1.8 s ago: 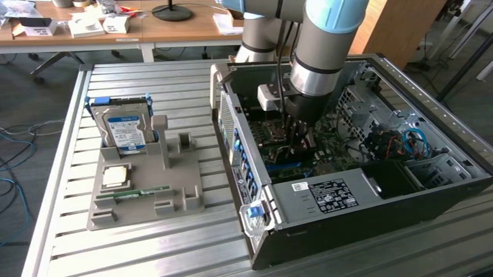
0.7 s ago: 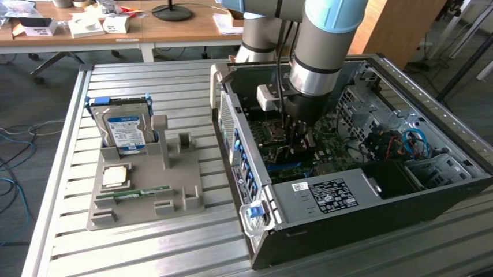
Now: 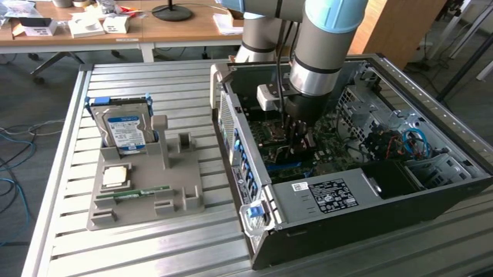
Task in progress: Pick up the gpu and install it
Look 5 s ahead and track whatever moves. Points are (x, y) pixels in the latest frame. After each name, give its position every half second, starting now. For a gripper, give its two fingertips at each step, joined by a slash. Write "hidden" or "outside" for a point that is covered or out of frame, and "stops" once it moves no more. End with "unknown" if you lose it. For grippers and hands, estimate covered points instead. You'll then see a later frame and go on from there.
black robot gripper: (290, 155)/(287, 147) (290, 154)/(287, 146) (290, 152)/(288, 144) (291, 148)/(289, 140) (293, 144)/(290, 136) (294, 140)/(291, 132) (294, 138)/(292, 130) (295, 136)/(292, 128) (296, 134)/(293, 126) stops

